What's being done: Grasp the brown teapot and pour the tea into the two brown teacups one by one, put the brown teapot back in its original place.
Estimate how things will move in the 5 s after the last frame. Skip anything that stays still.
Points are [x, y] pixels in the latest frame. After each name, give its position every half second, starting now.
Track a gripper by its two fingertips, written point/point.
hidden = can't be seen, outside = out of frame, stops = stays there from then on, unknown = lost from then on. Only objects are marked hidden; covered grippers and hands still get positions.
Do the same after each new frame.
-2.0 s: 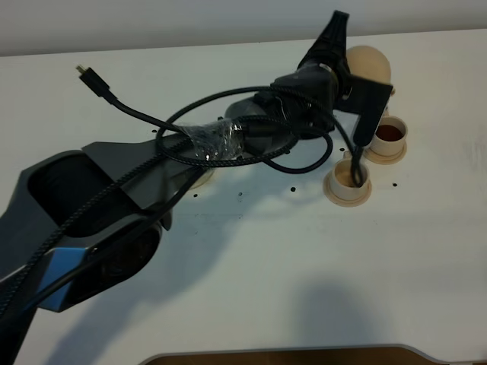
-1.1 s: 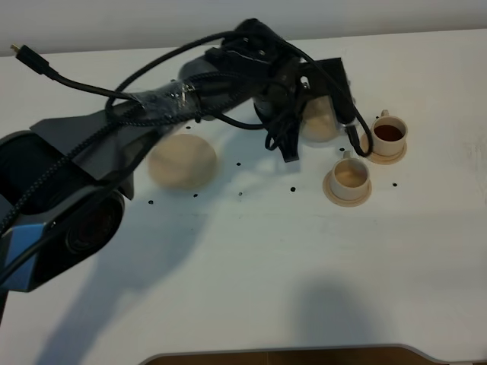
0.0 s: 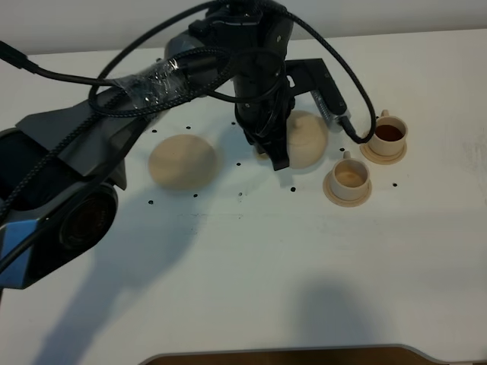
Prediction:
brown teapot: [299, 141] [284, 136] [278, 145] [286, 143] [300, 130] [314, 117] [319, 127] [322, 130] [333, 126] stops
black robot gripper: [264, 147]/[269, 155] [248, 142]/[253, 151] [242, 150]/[248, 158] [251, 145]/[255, 153] [266, 128]/[268, 137] [282, 113]/[282, 122] [290, 116]/[288, 126] [295, 116]/[291, 124] [312, 106]/[305, 112] [314, 99]/[307, 106] [316, 98]/[308, 104]

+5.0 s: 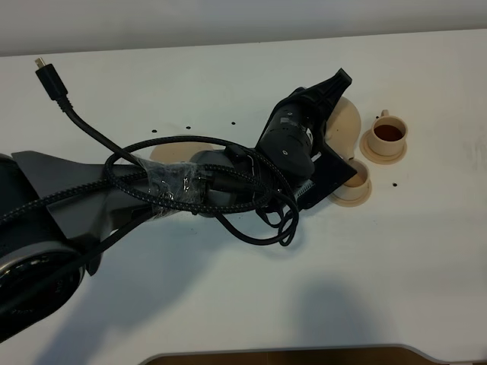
brown teapot: [333, 124] [335, 127] [335, 127] [335, 127] [335, 128] [337, 128] [339, 128] [343, 126] [346, 125] [349, 125] [353, 124]
black robot gripper: [316, 98]/[308, 104] [317, 98]/[310, 103] [319, 97]/[311, 102] [320, 97]/[311, 101] [320, 97]/[311, 101] [323, 96]/[314, 100] [326, 94]/[317, 98] [330, 91]/[322, 96] [334, 90]/[325, 94] [337, 89]/[329, 93] [343, 87]/[334, 90]

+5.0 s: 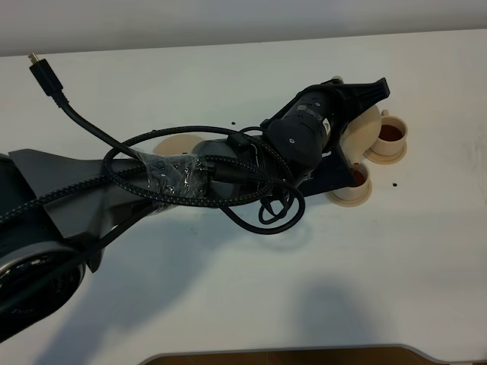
brown teapot: [353, 124] [354, 124] [352, 124] [351, 124] [354, 120] [353, 121] [355, 124] [356, 124] [350, 119] [330, 84] [291, 148]
black robot gripper: [343, 87]/[334, 90] [345, 87]/[336, 90] [345, 87]/[336, 90] [345, 86]/[336, 89] [349, 82]/[340, 84] [349, 82]/[340, 84] [353, 85]/[344, 86] [352, 85]/[343, 86] [333, 88]/[324, 94] [297, 74]/[296, 83] [255, 151]/[259, 159]

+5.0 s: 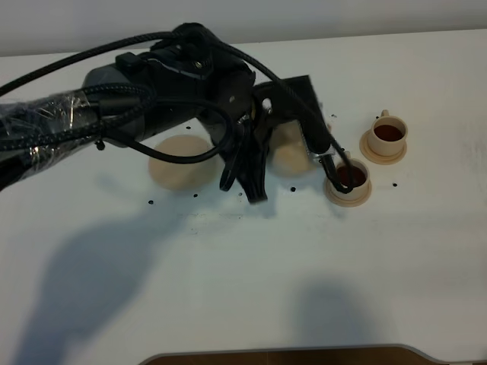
brown teapot: [291, 148] [285, 179] [270, 161] [188, 136] [169, 147] [174, 145] [177, 148] [178, 150] stops
black robot gripper: [255, 151]/[259, 159] [248, 194]/[254, 201] [233, 180]/[241, 187] [164, 160]/[173, 164] [148, 173]/[157, 176] [154, 171]/[164, 174] [153, 176]/[165, 180] [145, 185]/[164, 192] [131, 191]/[156, 201] [86, 184]/[114, 195] [18, 248]/[30, 254]

